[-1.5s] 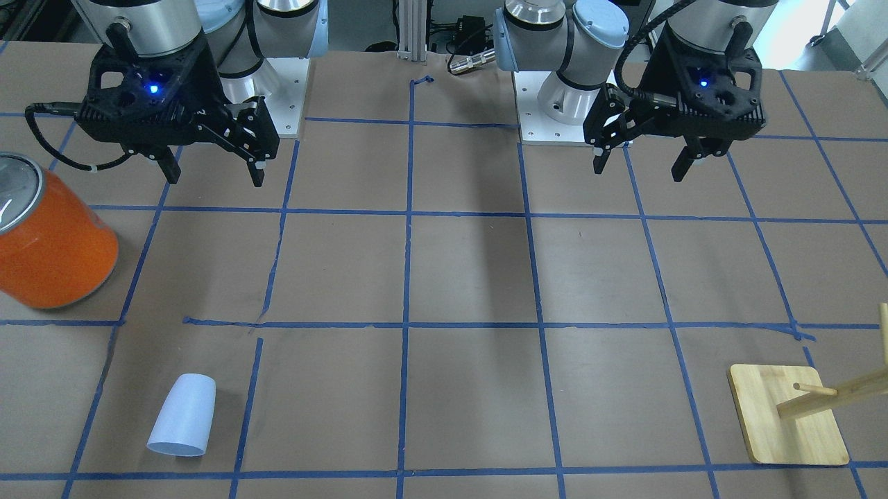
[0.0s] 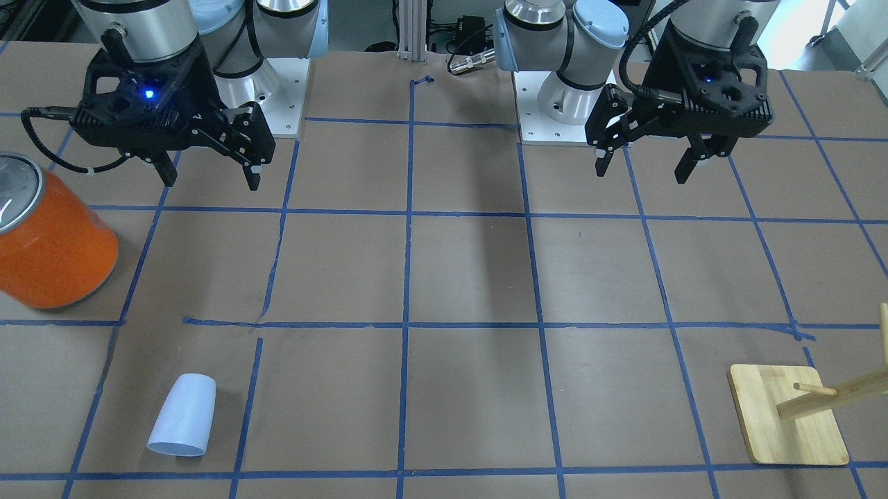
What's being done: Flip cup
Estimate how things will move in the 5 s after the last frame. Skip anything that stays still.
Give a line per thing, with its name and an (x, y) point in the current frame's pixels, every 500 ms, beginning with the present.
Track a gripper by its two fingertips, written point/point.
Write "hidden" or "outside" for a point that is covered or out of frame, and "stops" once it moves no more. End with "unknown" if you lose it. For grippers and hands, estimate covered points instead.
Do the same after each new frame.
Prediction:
light blue cup: (183, 416) (183, 416) (183, 416) (186, 416) (203, 413) (289, 395) (375, 376) (419, 362) (440, 349) stops
robot's right gripper: (252, 187)/(175, 183) (202, 283)/(130, 275) (207, 379)/(146, 371) (219, 418)/(162, 411) (218, 432)/(171, 426) (264, 415)/(214, 416) (401, 366)/(357, 391) (445, 345)/(427, 385) (453, 335)/(452, 375) (444, 328)/(444, 367) (444, 318)/(444, 364)

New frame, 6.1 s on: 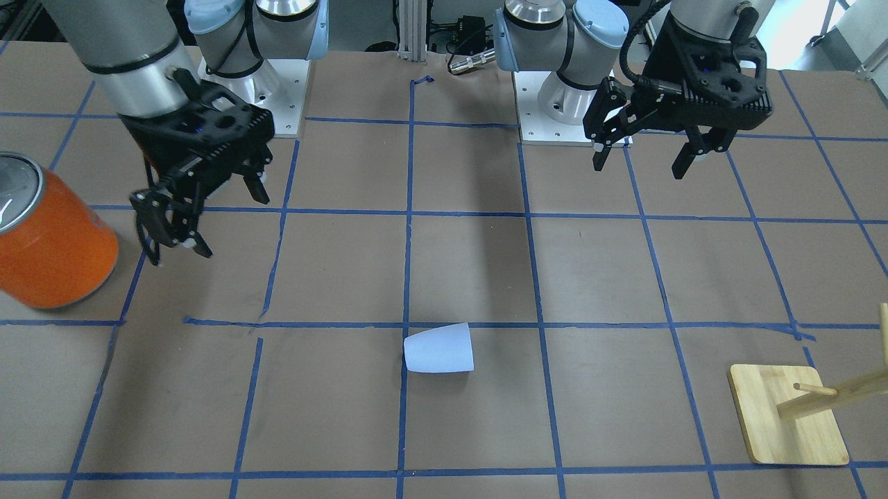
light blue cup: (440, 349) (440, 349) (440, 349) (440, 349) (440, 349) (440, 349) (440, 349) (440, 349) (440, 351) (440, 353) (498, 362)
robot's left gripper: (671, 176)/(599, 169) (655, 194)/(586, 184) (617, 243)/(558, 229) (570, 315)/(528, 301) (541, 344)/(505, 332) (505, 355)/(475, 347) (476, 352)/(447, 348) (464, 354)/(436, 352) (449, 357)/(439, 358) (444, 360)/(443, 360) (473, 374)/(470, 375)
robot's right gripper: (262, 203)/(209, 251) (222, 157)/(145, 182) (239, 154)/(159, 158) (248, 155)/(171, 154) stops

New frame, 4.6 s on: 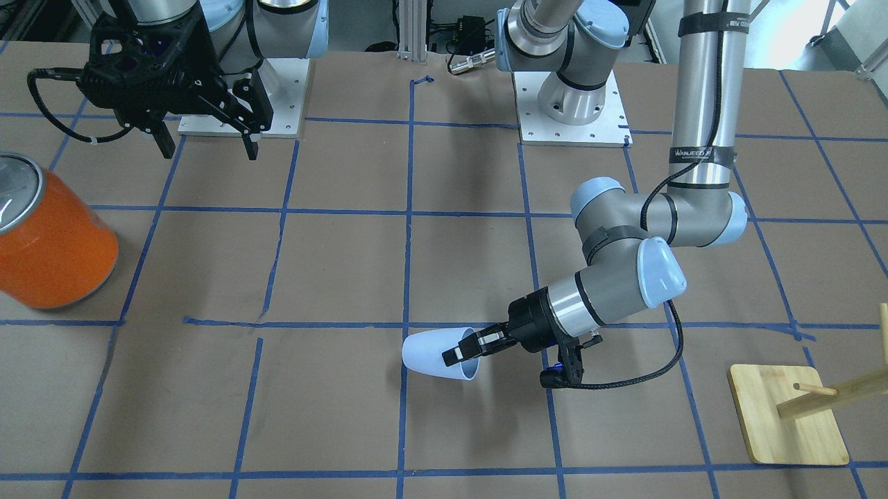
light blue cup: (440, 353) (505, 363) (570, 373) (635, 382) (639, 387) (641, 391) (639, 390) stops
robot's left gripper: (445, 361)/(443, 361) (479, 377)/(477, 377) (554, 382)/(551, 382) (614, 385)/(611, 384) (625, 405)/(621, 404) (624, 401)/(621, 401) (623, 399)/(620, 399) (636, 393)/(608, 393) (650, 330)/(590, 329) (630, 218)/(560, 217) (642, 161)/(568, 160)

